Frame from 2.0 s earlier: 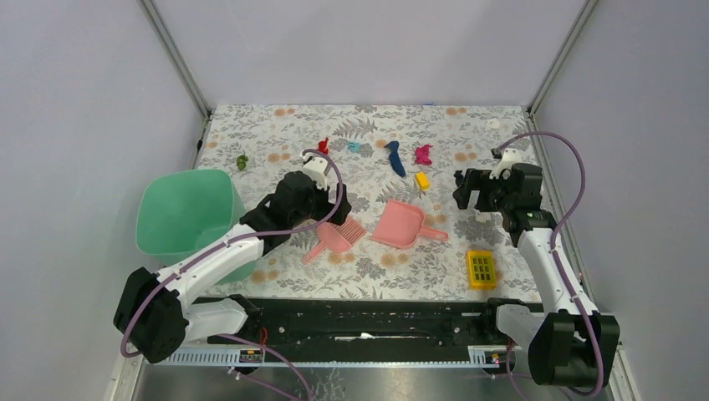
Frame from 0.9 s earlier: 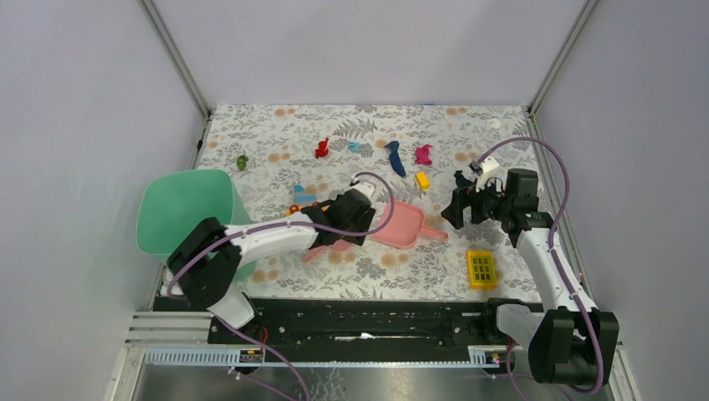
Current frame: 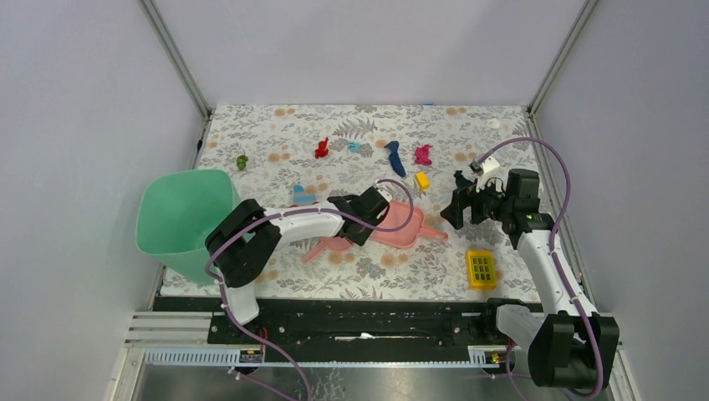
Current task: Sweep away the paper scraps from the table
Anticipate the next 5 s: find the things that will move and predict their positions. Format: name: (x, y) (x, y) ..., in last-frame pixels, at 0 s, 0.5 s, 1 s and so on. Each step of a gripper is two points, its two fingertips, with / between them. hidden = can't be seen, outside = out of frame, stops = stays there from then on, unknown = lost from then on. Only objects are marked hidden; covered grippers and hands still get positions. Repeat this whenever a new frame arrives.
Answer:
pink hand brush: (337, 237) (338, 237) (357, 227) (365, 220) (369, 215) (381, 205) (390, 210) (399, 226) (396, 258) (399, 270) (400, 273)
robot's left gripper: (352, 232)/(360, 238) (360, 235)/(360, 235) (367, 212)/(367, 212) (375, 204)/(375, 204) (369, 195)/(369, 195) (379, 185)/(379, 185) (380, 186)/(380, 186) (357, 202)/(374, 206) (365, 237)/(372, 256) (386, 252)/(388, 272) (406, 247)/(405, 272)
robot's right gripper: (441, 212)/(464, 200) (441, 212)/(464, 200) (437, 215)/(457, 203) (402, 219)/(418, 203) (384, 221)/(400, 202) (383, 214)/(394, 202) (388, 209)/(388, 209) (402, 232)/(402, 232) (408, 260)/(408, 260) (408, 266)/(408, 266) (408, 268)/(408, 268)

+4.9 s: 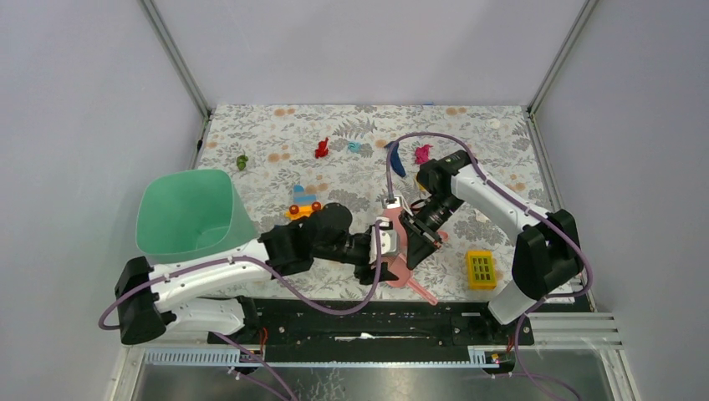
pink hand brush: (400, 273) (399, 276) (399, 280) (403, 276) (389, 269) (377, 255) (378, 254) (377, 260) stops
robot's left gripper: (399, 254)/(399, 277) (403, 251)/(402, 270) (399, 251)/(398, 267) (393, 268)/(393, 268) (376, 264)/(376, 264) (365, 248)/(365, 248) (366, 244)/(366, 244) (371, 238)/(374, 251) (377, 256)/(377, 258) stops
robot's right gripper: (409, 268)/(409, 268) (406, 268)/(406, 268) (404, 272)/(404, 272) (404, 273)/(404, 272) (404, 261)/(403, 244) (411, 246)/(410, 229) (410, 245)/(410, 242) (407, 251)/(407, 250) (406, 250)/(405, 248) (400, 245)/(397, 234) (399, 240)/(398, 234)

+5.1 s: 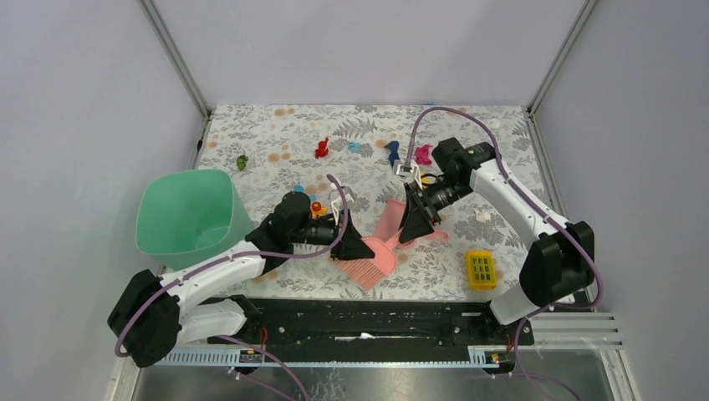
pink hand brush: (374, 260) (374, 260) (374, 261) (377, 260) (406, 206) (483, 178) (494, 173) (491, 173) (490, 173) stops
pink dustpan: (403, 226) (403, 226) (403, 226) (403, 226) (403, 226) (403, 226) (407, 227) (410, 231) (408, 231) (407, 229) (406, 247)
robot's left gripper: (375, 252)/(375, 253) (375, 252)/(375, 253) (375, 253)/(376, 254) (376, 255)/(376, 256) (368, 225)/(377, 235) (409, 229)/(424, 237) (422, 223)/(433, 226) (420, 227)/(420, 227) (408, 225)/(422, 230) (420, 236)/(429, 239) (422, 257)/(422, 257)
robot's right gripper: (399, 240)/(398, 235) (399, 238)/(398, 235) (399, 239)/(399, 237) (400, 240)/(400, 239) (432, 198)/(433, 197) (493, 183)/(495, 183) (503, 180)/(505, 180) (499, 181)/(502, 181) (497, 181)/(500, 181) stops

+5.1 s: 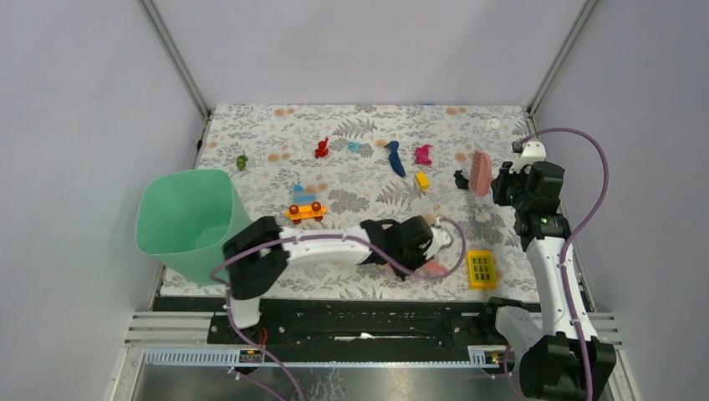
pink dustpan: (405, 255) (398, 259) (397, 260) (397, 260) (398, 259) (410, 247) (412, 243) (407, 243) (406, 244) (408, 243) (413, 242)
robot's left gripper: (412, 273)/(412, 273) (382, 259)/(382, 270) (367, 242)/(382, 249) (359, 255)/(372, 254) (365, 256)/(369, 256) (391, 230)/(391, 230) (386, 214)/(398, 218) (401, 260)/(414, 268) (398, 272)/(412, 281) (398, 273)/(409, 278) (398, 272)/(408, 277)

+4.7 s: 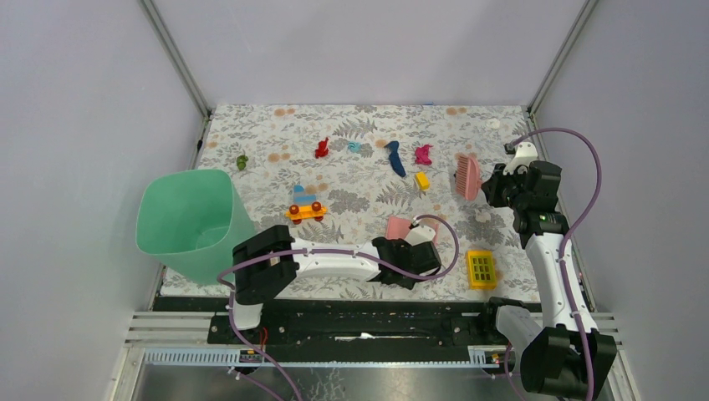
pink hand brush: (472, 179) (472, 179) (471, 179) (479, 178) hidden (539, 229) (494, 221) (488, 200) (474, 198) (461, 198) (473, 175)
pink dustpan: (410, 243) (415, 241) (404, 227) (376, 202) (382, 207) (396, 234) (400, 244) (413, 245) (422, 244) (419, 241) (414, 237)
white paper scrap: (483, 217) (483, 217) (483, 217) (483, 217) (483, 217) (483, 217) (465, 216) (459, 216) (447, 214) (433, 225) (425, 231)
robot's left gripper: (399, 272)/(409, 277) (398, 271)/(406, 275) (384, 259)/(391, 263) (353, 222)/(361, 225) (352, 234)/(360, 238) (361, 257)/(367, 263) (362, 259)/(368, 266) (381, 257)/(386, 264) (388, 256)/(392, 263) (384, 251)/(389, 257) (379, 248)/(384, 255)
robot's right gripper: (483, 185)/(485, 185) (483, 185)/(485, 185) (482, 185)/(485, 185) (485, 186)/(487, 185) (538, 197)/(541, 196) (540, 227)/(543, 226) (499, 214)/(501, 214) (502, 185)/(504, 184) (485, 192)/(487, 192) (457, 201)/(459, 200) (482, 165)/(484, 164)

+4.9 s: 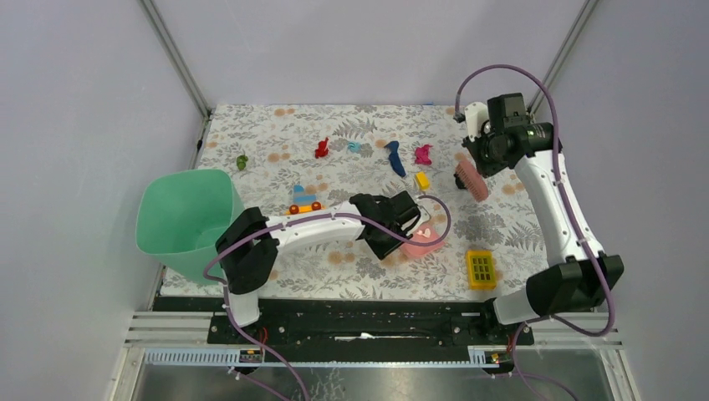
pink hand brush: (473, 176) (477, 163) (464, 166) (440, 180) (459, 155) (491, 126) (491, 125) (466, 160) (443, 198) (438, 195) (429, 153)
pink dustpan: (414, 237) (411, 234) (411, 231) (414, 227) (414, 226) (413, 227) (413, 226) (410, 227) (411, 230) (410, 233) (401, 228)
black paper scrap: (466, 181) (466, 181) (450, 196) (423, 222) (412, 231) (411, 231) (409, 231) (406, 231) (404, 234) (404, 235) hidden
white paper scrap: hidden hidden hidden hidden hidden hidden (471, 142) (455, 172) (432, 212) (420, 227) hidden
robot's left gripper: (379, 249)/(384, 255) (376, 246)/(381, 253) (376, 243)/(381, 249) (377, 242)/(382, 248) (376, 242)/(382, 248) (377, 244)/(382, 249) (376, 242)/(381, 248) (374, 242)/(380, 248) (374, 248)/(379, 253) (372, 250)/(377, 257) (365, 244)/(371, 250)
robot's right gripper: (480, 171)/(482, 170) (480, 144)/(482, 142) (460, 166)/(462, 165) (440, 188)/(441, 188) (480, 129)/(482, 128) (494, 115)/(495, 113) (491, 114)/(492, 113) (476, 149)/(477, 147) (441, 199)/(443, 197) (445, 193)/(446, 191) (439, 148)/(441, 147)

